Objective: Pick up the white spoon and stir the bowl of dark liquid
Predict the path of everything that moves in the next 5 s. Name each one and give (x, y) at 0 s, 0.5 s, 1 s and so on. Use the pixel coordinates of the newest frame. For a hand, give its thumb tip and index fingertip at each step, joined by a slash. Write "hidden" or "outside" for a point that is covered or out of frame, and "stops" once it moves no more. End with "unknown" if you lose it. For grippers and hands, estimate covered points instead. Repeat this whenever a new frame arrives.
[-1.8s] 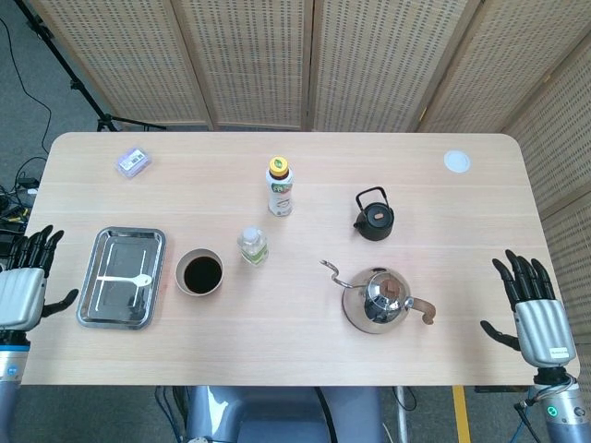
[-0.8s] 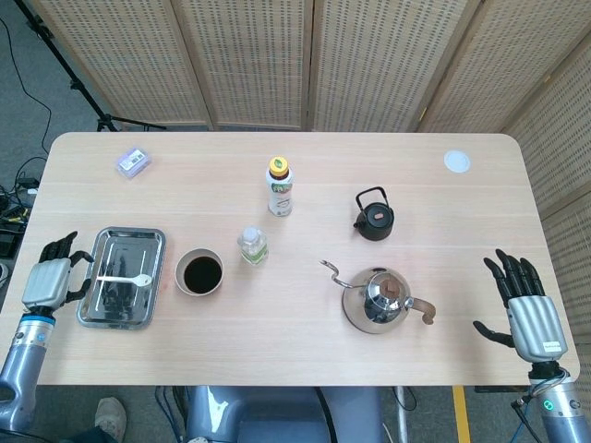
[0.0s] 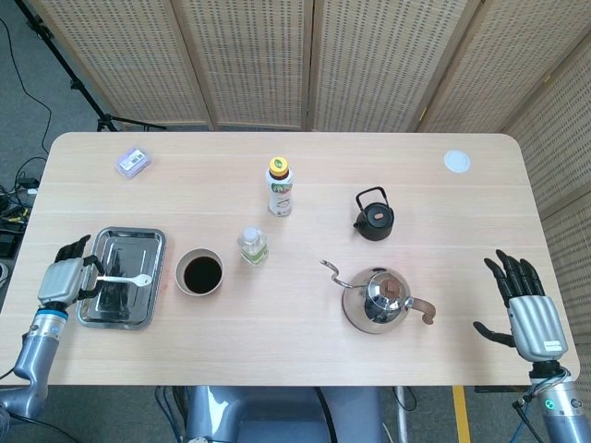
white plastic spoon: (127, 280) (127, 280) (127, 280) (127, 280) (127, 279) (126, 279) (125, 280) (118, 274) (125, 264) (135, 255) (175, 253)
left robot hand: (100, 281)/(102, 273) (100, 281)/(102, 274) (101, 281)/(103, 275) (101, 281)/(103, 275) (100, 281)/(102, 276) (99, 281)/(101, 275) (96, 280)/(98, 273) (92, 273)/(93, 266) (97, 258)/(99, 251) (104, 242)/(108, 234) (155, 242)/(158, 236)

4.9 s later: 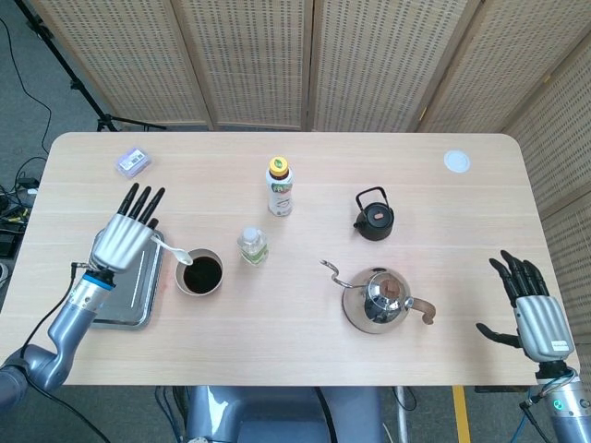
white plastic spoon: (173, 250) (184, 262) (197, 263) (202, 262) (202, 259) (197, 262) (205, 269) (205, 262) (198, 265) (207, 274) (207, 265)
left robot hand: (151, 240)/(154, 234) (172, 251)/(174, 245) (188, 255)/(191, 248) (195, 254)/(198, 249) (196, 252)/(199, 246) (190, 253)/(194, 247) (199, 260)/(203, 253) (198, 253)/(202, 248) (193, 256)/(197, 250) (205, 265)/(211, 259) (204, 258)/(210, 251)

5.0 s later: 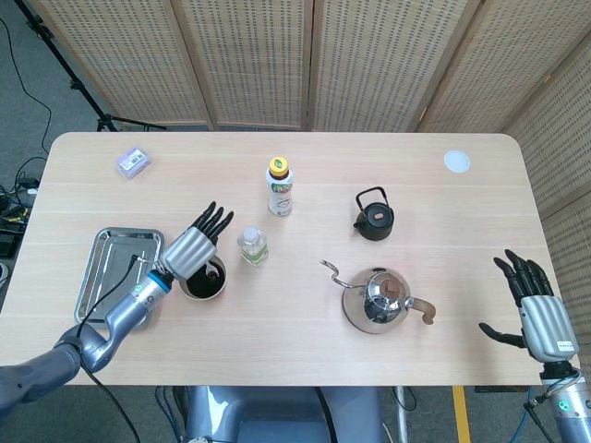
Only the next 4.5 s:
left robot hand: (204, 258)/(210, 251) (198, 262)/(203, 255) (204, 260)/(210, 255) (201, 258)/(206, 252) (201, 263)/(207, 256) (202, 264)/(207, 258) (200, 263)/(206, 257) (191, 259)/(200, 248) (151, 266)/(154, 231) (108, 286)/(98, 226)

